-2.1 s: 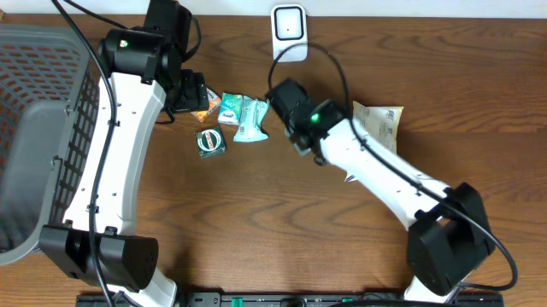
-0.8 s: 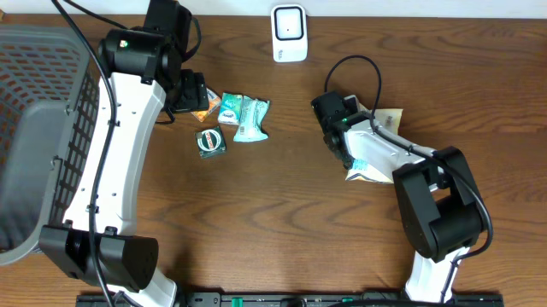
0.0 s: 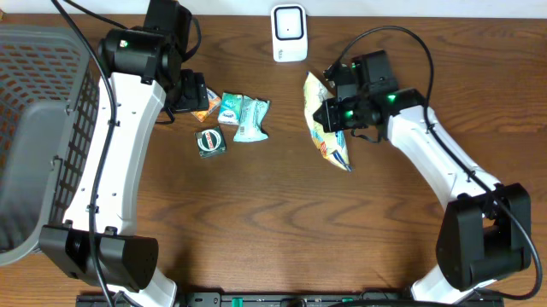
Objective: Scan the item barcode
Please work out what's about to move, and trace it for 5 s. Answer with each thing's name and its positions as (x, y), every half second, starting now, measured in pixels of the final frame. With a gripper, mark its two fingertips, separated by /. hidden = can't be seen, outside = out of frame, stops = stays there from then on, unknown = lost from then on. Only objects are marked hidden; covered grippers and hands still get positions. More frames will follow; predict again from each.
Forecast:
yellow snack bag: (327, 122) (306, 142) (331, 135) (343, 134) (340, 137) (341, 136) (335, 110) (321, 51) (310, 33) (303, 39) (393, 36)
robot's right gripper: (315, 116)/(315, 116) (298, 135)/(298, 135) (339, 119)/(342, 123) (369, 112)/(378, 118) (349, 112)/(375, 114) (335, 136)/(351, 133) (336, 124)/(336, 124) (323, 44)/(323, 44) (304, 27)/(304, 27) (305, 39)/(305, 39) (399, 31)/(399, 31)

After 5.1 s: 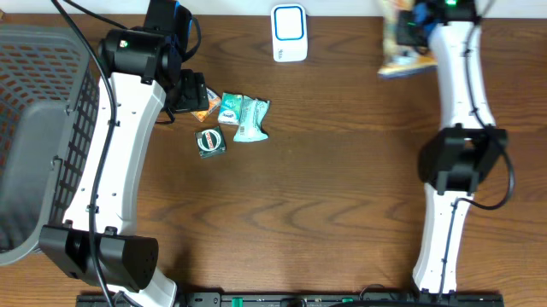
yellow snack bag: (405, 36) (498, 87) (504, 90) stops
mint green wipes pack: (252, 119) (252, 119) (252, 119) (252, 119) (252, 119) (259, 119) (270, 86) (282, 49) (289, 52) (291, 53) (313, 74)
robot's right gripper: (421, 36)/(421, 36) (453, 70)/(493, 80) (354, 64)/(384, 73) (260, 109)/(289, 110) (242, 117)/(263, 121) (258, 128)/(258, 128) (292, 70)/(292, 70) (282, 64)/(282, 64) (290, 64)/(290, 64) (290, 65)/(290, 65) (311, 88)/(311, 88)

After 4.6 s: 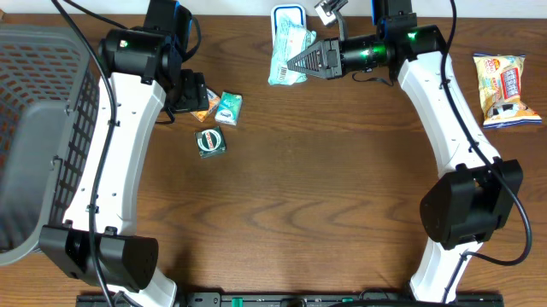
mint green wipes pack: (291, 53) (320, 81) hidden hidden (345, 144) (344, 148) (344, 148) (344, 148) (344, 145) (342, 132) (340, 119)
robot's right gripper: (290, 65)/(290, 65) (322, 95)/(322, 95) (353, 128)/(354, 128) (361, 145)/(367, 142) (319, 147)/(336, 137) (336, 129)/(365, 117) (340, 139)/(367, 133) (339, 149)/(360, 146) (338, 145)/(358, 144) (334, 145)/(355, 142) (343, 151)/(351, 149)

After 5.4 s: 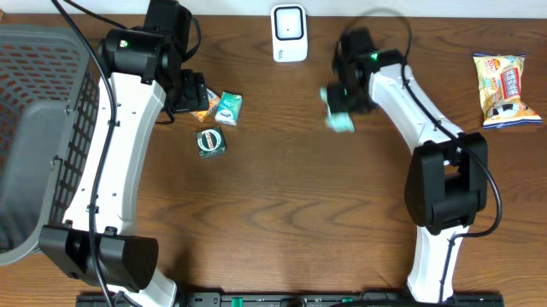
mint green wipes pack: (338, 108) (304, 27) (301, 18) (321, 27) (421, 53) (464, 85) hidden (464, 85) stops
robot's right gripper: (338, 104)/(338, 104) (296, 18)/(297, 18) (297, 23)/(297, 23) (315, 31)/(316, 31) (447, 58)/(455, 58) (421, 68)/(458, 78) (310, 69)/(336, 71) (235, 81)/(259, 87) (229, 108)/(245, 112) (227, 108)/(241, 112) (232, 115)/(232, 115)

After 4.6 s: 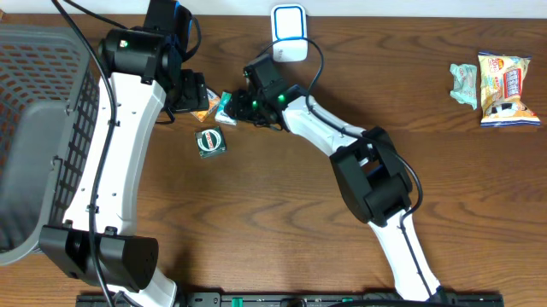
small teal tissue pack: (228, 108) (227, 113) (243, 119) (252, 106) (284, 84) (308, 72) (305, 61) (300, 46) (286, 32) hidden hidden
robot's right gripper: (226, 110)/(238, 113) (234, 118)/(234, 118) (249, 122)/(249, 122) (258, 110)/(258, 110) (292, 89)/(292, 89) (317, 73)/(317, 73) (307, 76)/(307, 76) (308, 43)/(308, 43) (301, 12)/(301, 12) (310, 21)/(310, 21) (445, 33)/(445, 33)

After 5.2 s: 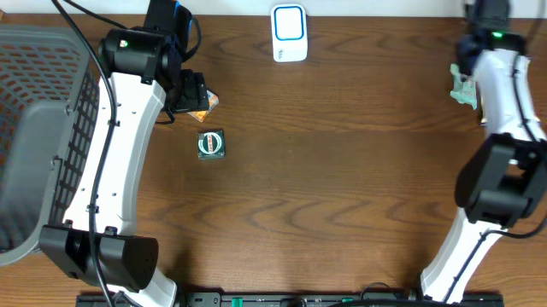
robot's left gripper: (143, 107)/(191, 102) (143, 107)/(191, 102) (143, 107)/(191, 102) (143, 107)/(191, 102) (143, 107)/(191, 102) (143, 107)/(191, 102) (143, 107)/(191, 102) (143, 107)/(191, 102) (143, 106)/(192, 101) (182, 101)/(227, 93) (181, 138)/(216, 130)
robot's right gripper: (490, 59)/(496, 58) (442, 65)/(483, 70) (334, 70)/(359, 73) (266, 107)/(295, 95) (240, 104)/(272, 91) (229, 105)/(264, 96) (269, 104)/(306, 99) (323, 99)/(362, 94) (377, 103)/(418, 106) (396, 102)/(437, 108) (396, 102)/(437, 108)

